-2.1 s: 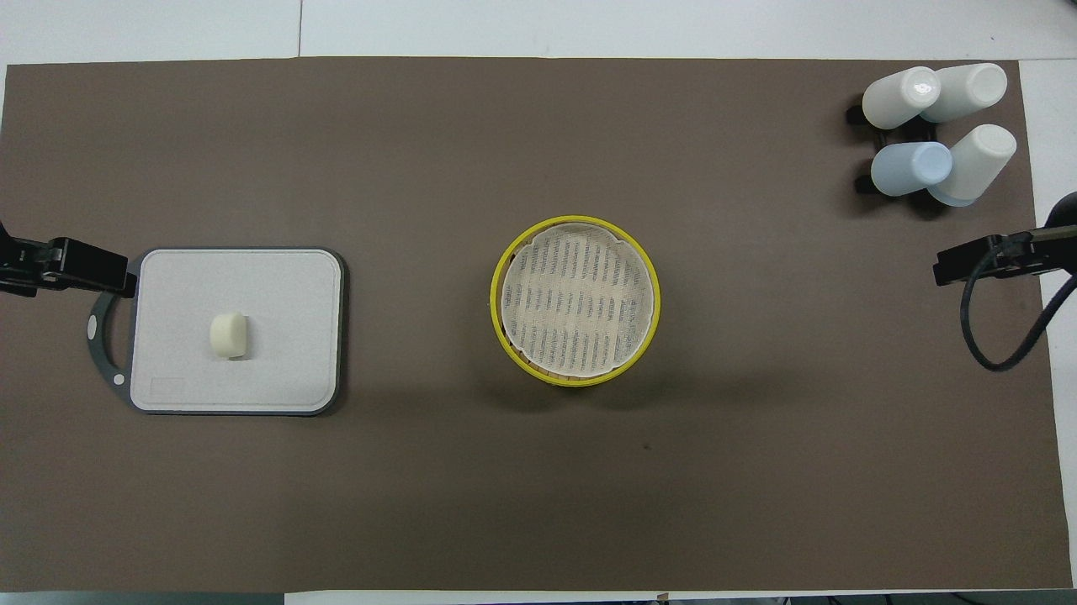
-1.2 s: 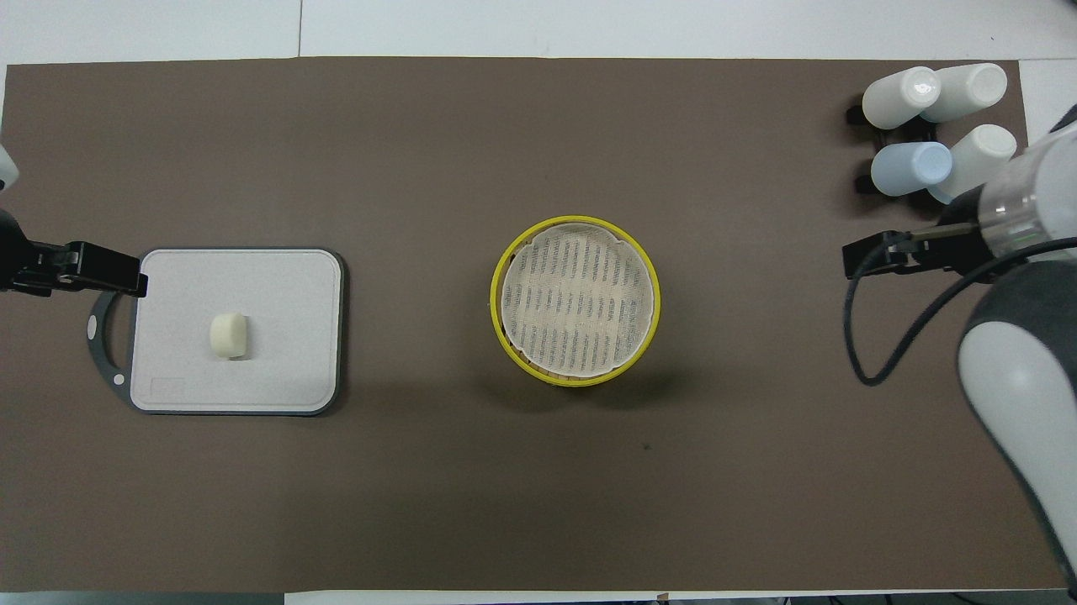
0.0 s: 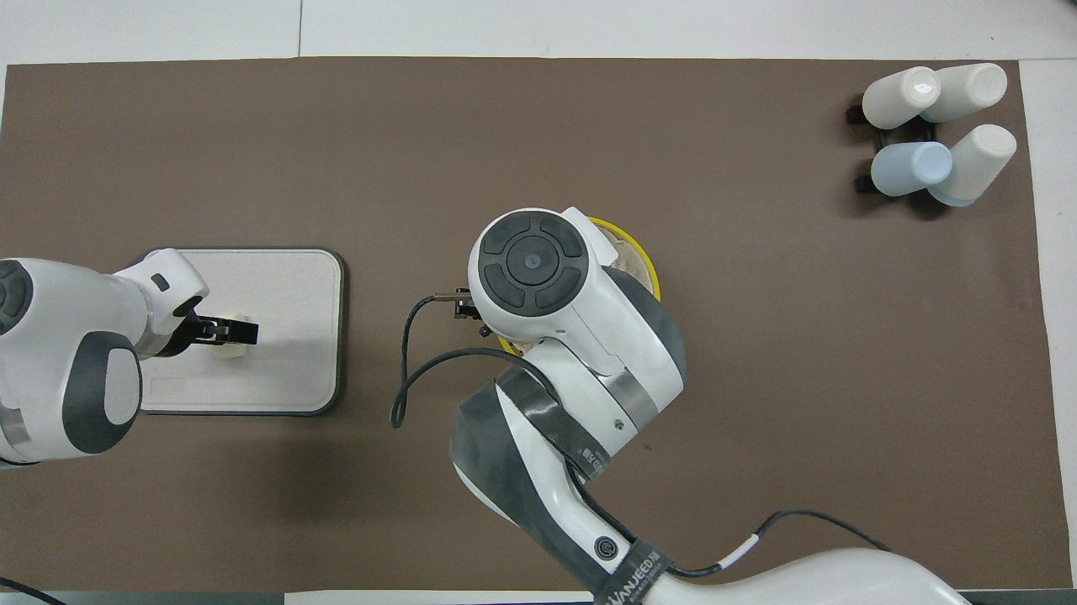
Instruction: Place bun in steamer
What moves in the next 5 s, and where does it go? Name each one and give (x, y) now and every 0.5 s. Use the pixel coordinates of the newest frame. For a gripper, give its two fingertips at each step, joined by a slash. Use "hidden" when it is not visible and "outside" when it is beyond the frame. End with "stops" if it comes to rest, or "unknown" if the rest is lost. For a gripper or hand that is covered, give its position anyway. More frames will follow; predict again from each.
small white bun: (231, 336) (231, 336) (231, 336) (230, 336) (229, 335) (227, 327) (345, 275) hidden hidden hidden (549, 311)
yellow-rimmed woven steamer lid: (576, 301) (576, 301) (576, 301) (587, 297) (605, 292) (730, 209) (804, 183) (831, 191) (846, 199) stops
robot's left gripper: (249, 331)/(189, 329) (253, 332)/(194, 327) (247, 332)/(204, 327) (239, 330)/(214, 327) (235, 329)/(216, 327) (252, 302)/(232, 303) (427, 253)/(405, 258) (563, 293)/(543, 295) (573, 299)/(554, 300) (586, 299)/(534, 306) (526, 271)/(463, 288)
robot's right gripper: (555, 310)/(486, 307) (544, 300)/(477, 296) (532, 311)/(469, 308) (511, 309)/(489, 307) (530, 281)/(523, 280) (686, 202)/(679, 204) (734, 199)/(727, 201) (754, 206)/(747, 208) (764, 213)/(757, 214) (764, 214)/(757, 216) (751, 215)/(744, 216)

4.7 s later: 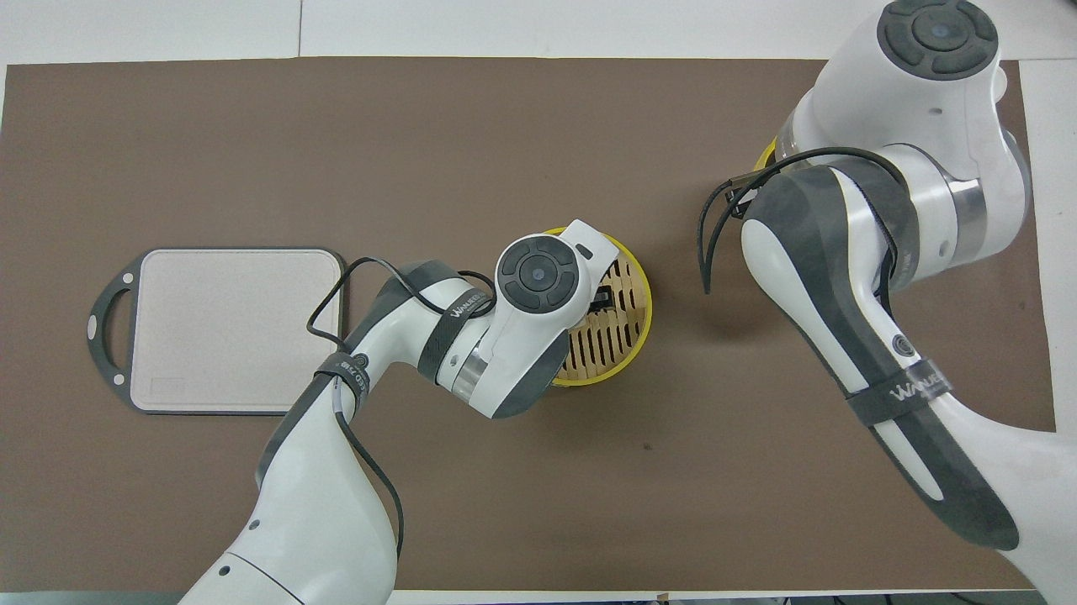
yellow-rimmed woven steamer lid: (848, 202) (835, 203) (719, 242) (623, 292) (581, 312) (580, 305) stops
robot's left gripper: (578, 296)/(520, 305) (467, 264)/(398, 285) (327, 266)/(251, 291) (164, 284)/(73, 291) (137, 289)/(44, 292) (110, 290)/(11, 293) (117, 279)/(22, 284) (124, 271)/(31, 277) stops
robot's right gripper: (764, 214)/(757, 216) (709, 225)/(702, 226) (575, 270)/(568, 270) (501, 316)/(495, 315) (502, 310)/(495, 310) (498, 301)/(492, 301) stops

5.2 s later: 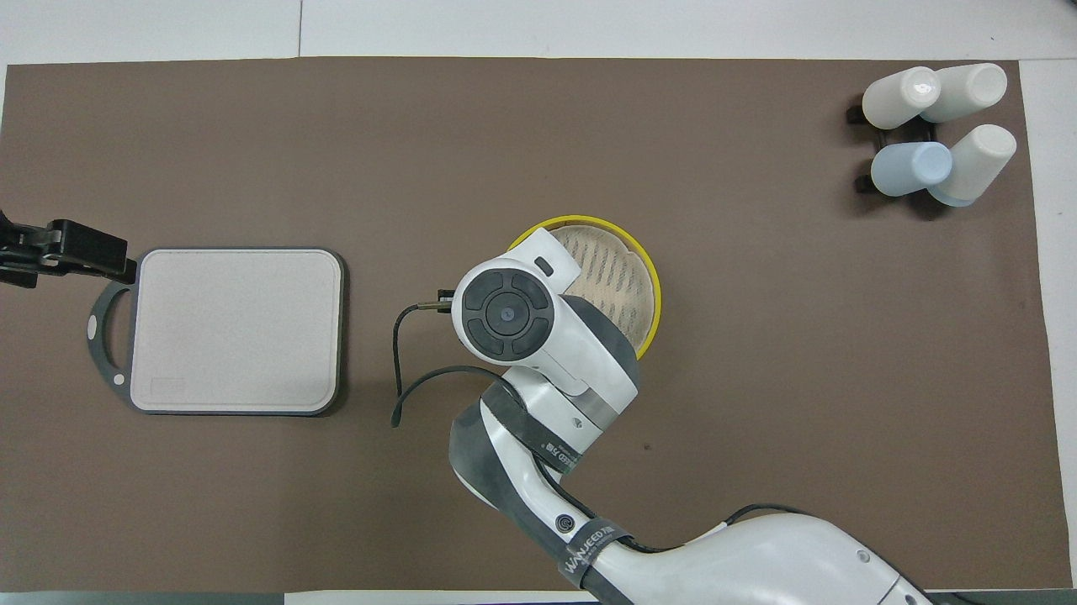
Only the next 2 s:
robot's right gripper: (511, 299)/(478, 298) (632, 248)/(558, 252) (819, 216)/(735, 233) (961, 257)/(867, 274) (1029, 257)/(930, 267)

